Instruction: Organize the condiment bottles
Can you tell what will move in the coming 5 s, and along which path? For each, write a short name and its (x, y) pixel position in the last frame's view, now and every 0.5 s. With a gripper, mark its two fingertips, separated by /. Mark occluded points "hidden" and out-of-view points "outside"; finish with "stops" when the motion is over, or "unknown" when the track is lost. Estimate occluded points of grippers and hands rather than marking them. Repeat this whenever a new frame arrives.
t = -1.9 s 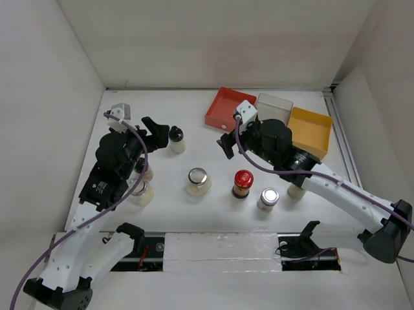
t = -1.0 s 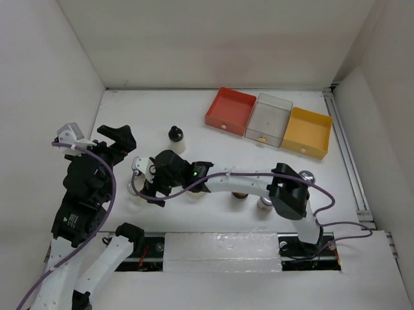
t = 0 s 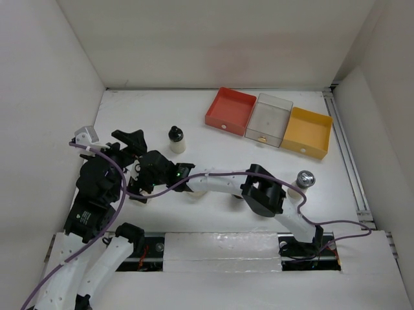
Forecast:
round glass jar with silver lid: (140, 193) (146, 196) (178, 142) (209, 106) (227, 107) stops
robot's left gripper: (119, 141)/(141, 130) (117, 143)/(138, 131) (108, 145)/(128, 133) (122, 142)/(144, 132) (124, 142)/(145, 132) stops
robot's right gripper: (130, 198)/(135, 177) (136, 199)/(140, 181) (158, 153)/(166, 135) (210, 91)/(223, 83) (219, 101)/(233, 94) (216, 92)/(233, 81) (170, 148)/(179, 129) (170, 134)/(180, 117) (167, 137)/(177, 120) (166, 142)/(174, 125) (168, 143)/(175, 127)

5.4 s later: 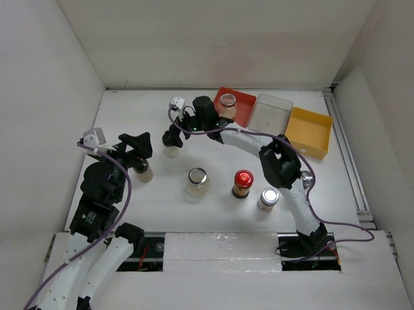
black-capped bottle of white powder: (171, 145) (171, 145) (196, 108) (237, 96) (245, 101) (245, 103) hidden (245, 103) stops
black-capped bottle of tan spice: (144, 170) (144, 170) (144, 170) (144, 170) (144, 170) (144, 170) (144, 170) (144, 170) (142, 171) (141, 172) (151, 163)
robot's left gripper: (126, 141)/(147, 132) (126, 141)/(147, 132) (126, 141)/(147, 132) (126, 140)/(148, 132) (126, 140)/(148, 132) (127, 139)/(148, 131) (115, 142)/(136, 131) (115, 142)/(135, 132) (118, 142)/(139, 132) stops
robot's right gripper: (165, 143)/(171, 127) (163, 147)/(169, 134) (180, 120)/(188, 109) (243, 81)/(255, 76) (240, 94)/(252, 90) (240, 92)/(256, 87) (165, 148)/(173, 127) (144, 172)/(148, 151) (134, 171)/(138, 150) (133, 171)/(134, 159) (138, 168)/(139, 162)

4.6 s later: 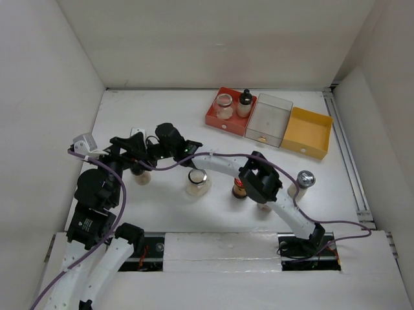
black-capped bottle of tan spice: (141, 172) (153, 161) (213, 117) (239, 110) (242, 114) (241, 116) (241, 116) (241, 116) (241, 116) hidden (241, 116)
round glass jar with silver lid: (198, 181) (198, 181) (198, 181) (198, 181) (198, 181) (198, 181) (198, 181) (197, 181) (205, 165) (238, 120) (269, 111)
robot's left gripper: (119, 141)/(140, 132) (121, 141)/(141, 132) (122, 141)/(143, 132) (124, 140)/(145, 131) (124, 139)/(145, 131) (125, 139)/(146, 131) (126, 139)/(148, 131) (127, 139)/(148, 131) (127, 139)/(149, 131) (133, 138)/(154, 131) (143, 139)/(165, 133)
robot's right gripper: (132, 169)/(133, 161) (142, 163)/(144, 156) (225, 84)/(230, 80) (237, 96)/(242, 93) (237, 107)/(245, 103) (232, 105)/(250, 95) (198, 181)/(207, 161) (194, 187)/(201, 168) (192, 181)/(198, 166) (244, 112)/(260, 104) (265, 108)/(279, 105)

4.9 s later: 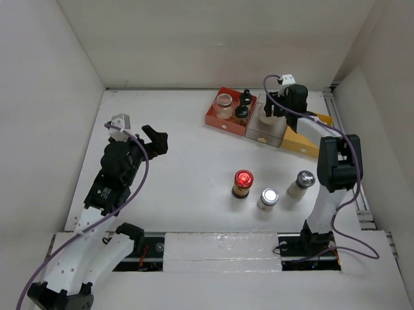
red-lidded sauce jar: (243, 184) (243, 184) (243, 184) (243, 184) (241, 186) (246, 172) (270, 113) (267, 118) (265, 121) stops
small white-lidded jar: (268, 199) (268, 199) (268, 199) (268, 199) (268, 199) (268, 199) (268, 199) (268, 199) (268, 199) (268, 199) (266, 189)
robot's left gripper: (143, 139)/(165, 133) (146, 139)/(168, 134) (150, 140)/(172, 136) (151, 140)/(173, 137) (151, 140)/(173, 137) (151, 140)/(173, 137) (151, 140)/(173, 137) (150, 140)/(173, 137) stops
robot's right gripper: (265, 107)/(280, 104) (262, 102)/(278, 99) (259, 101)/(278, 95) (239, 173)/(256, 159) (230, 190)/(246, 175) (237, 169)/(252, 158) (263, 105)/(280, 100) (261, 113)/(276, 109) (256, 117)/(274, 113) (258, 123)/(281, 116) (261, 186)/(283, 180)

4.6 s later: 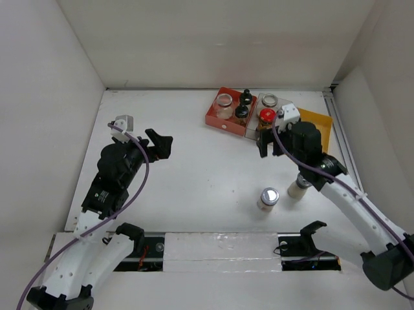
small white-lidded jar: (268, 199) (266, 186) (264, 174) (294, 115) (300, 121) stops
tall shaker with chrome cap: (301, 185) (301, 185) (301, 185) (301, 185) (301, 185) (301, 185) (301, 185) (299, 185) (305, 171) (320, 132) (315, 128)
robot's right gripper: (258, 140)/(280, 133) (261, 193)/(282, 187) (258, 196)/(273, 192) (294, 104)/(312, 105) (297, 119)/(311, 121) (296, 110)/(319, 112) (295, 162)/(320, 166) (289, 179)/(313, 183) (297, 165)/(315, 168) (318, 111)/(335, 115) (311, 120)/(326, 125)

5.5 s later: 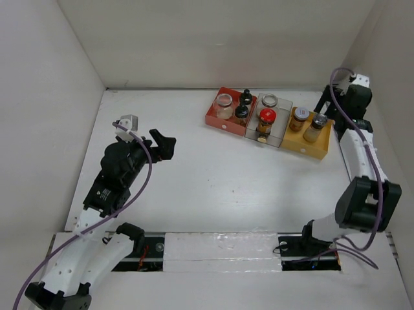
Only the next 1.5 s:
robot's left gripper: (151, 140)/(174, 138) (145, 139)/(168, 137) (139, 138)/(162, 135) (139, 138)/(162, 135)
robot's right gripper: (320, 104)/(342, 112) (276, 95)/(300, 82) (186, 202)/(187, 175) (184, 196)/(189, 171)

